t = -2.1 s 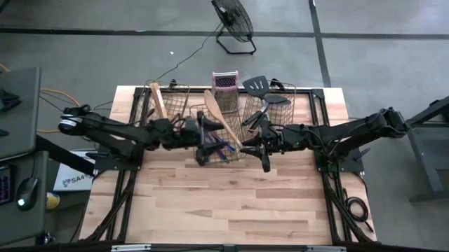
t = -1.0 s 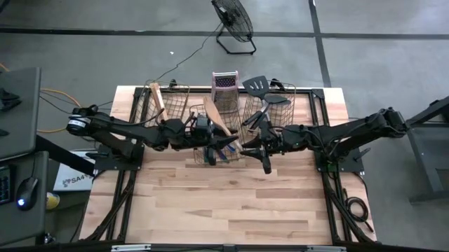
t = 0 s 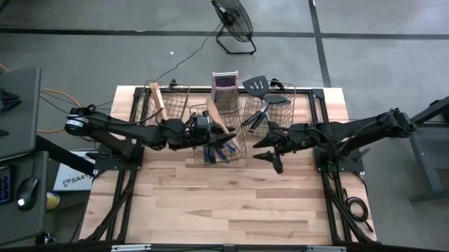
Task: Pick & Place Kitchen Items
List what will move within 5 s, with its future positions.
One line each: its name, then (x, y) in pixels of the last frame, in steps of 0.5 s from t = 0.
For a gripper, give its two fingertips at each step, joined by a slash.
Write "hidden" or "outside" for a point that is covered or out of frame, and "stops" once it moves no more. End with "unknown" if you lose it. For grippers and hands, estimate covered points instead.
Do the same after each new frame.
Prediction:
wooden spoon: (221, 122) (220, 122) (220, 121) (220, 121) (215, 116) (208, 109) (190, 101) (172, 93) (154, 85) (153, 98) (154, 105)
robot's left gripper: (235, 129)/(236, 133) (234, 127)/(235, 131) (234, 128)/(235, 132) (234, 128)/(235, 131) (228, 123)/(230, 126) (219, 112)/(221, 116) (191, 90)/(195, 92) (162, 91)/(166, 90) (158, 96)/(161, 96) (156, 108)/(159, 107) (159, 115)/(162, 114)
robot's right gripper: (252, 157)/(252, 148) (269, 155)/(269, 147) (270, 151)/(269, 145) (277, 147)/(276, 142) stops

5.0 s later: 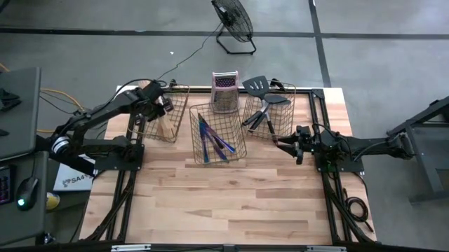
robot's left gripper: (159, 115)/(162, 114) (163, 118)/(167, 117) (163, 118)/(168, 116) (160, 110)/(170, 109) (177, 98)/(181, 104) (185, 116)/(187, 125) (182, 128)/(182, 138) (178, 134)/(176, 144) (176, 139)/(173, 149) (177, 136)/(176, 147) (177, 133)/(177, 143)

